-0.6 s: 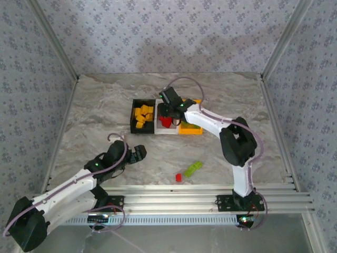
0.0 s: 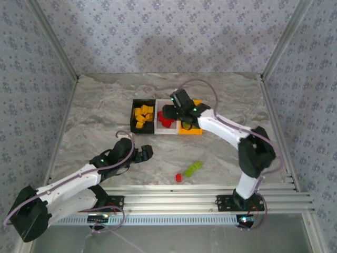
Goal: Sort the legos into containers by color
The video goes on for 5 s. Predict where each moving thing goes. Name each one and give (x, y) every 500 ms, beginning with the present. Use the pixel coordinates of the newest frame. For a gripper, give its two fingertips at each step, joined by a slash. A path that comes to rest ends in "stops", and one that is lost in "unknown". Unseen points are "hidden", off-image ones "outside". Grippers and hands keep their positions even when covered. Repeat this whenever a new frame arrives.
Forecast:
small green lego brick: (198, 164) hidden hidden hidden hidden hidden (190, 118) (187, 117) stops
robot's left gripper: (134, 153)/(150, 149) (137, 153)/(153, 149) (138, 153)/(154, 149) (138, 153)/(154, 150) (138, 153)/(154, 150) (138, 154)/(154, 151) (141, 157)/(157, 156) (171, 166)/(183, 171) (174, 172)/(183, 177) (173, 173)/(177, 176) (161, 130)/(165, 131)
robot's right gripper: (166, 112)/(179, 112) (190, 155)/(204, 157) (200, 161)/(213, 164) (200, 160)/(213, 163) (203, 161)/(210, 162) (192, 122)/(199, 123) (187, 108)/(199, 111) (195, 123)/(208, 126) (201, 129)/(214, 133) (202, 131)/(215, 135) (203, 134)/(216, 138)

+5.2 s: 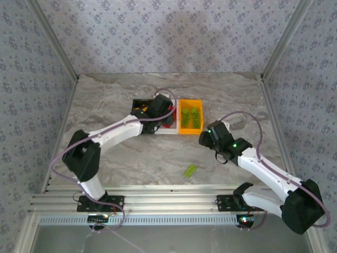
long green lego brick: (190, 170) (190, 170) (190, 170) (190, 170) (191, 171) (193, 173) (196, 149) (193, 123) (192, 115) stops
robot's left gripper: (165, 115)/(170, 115) (165, 113)/(176, 113) (154, 121)/(172, 122) (138, 148)/(154, 147) (136, 148)/(152, 147) (136, 149)/(152, 147) (134, 149)/(151, 147) (131, 150)/(149, 148) (129, 142)/(148, 140) (102, 118)/(121, 112) (90, 126)/(108, 123)
robot's right gripper: (203, 137)/(217, 141) (199, 143)/(213, 146) (190, 156)/(204, 160) (184, 163)/(198, 167) (188, 168)/(199, 171) (191, 169)/(198, 171) (194, 141)/(199, 142) (188, 106)/(196, 108) (194, 105)/(213, 109) (206, 117)/(225, 123) (211, 120)/(230, 124)

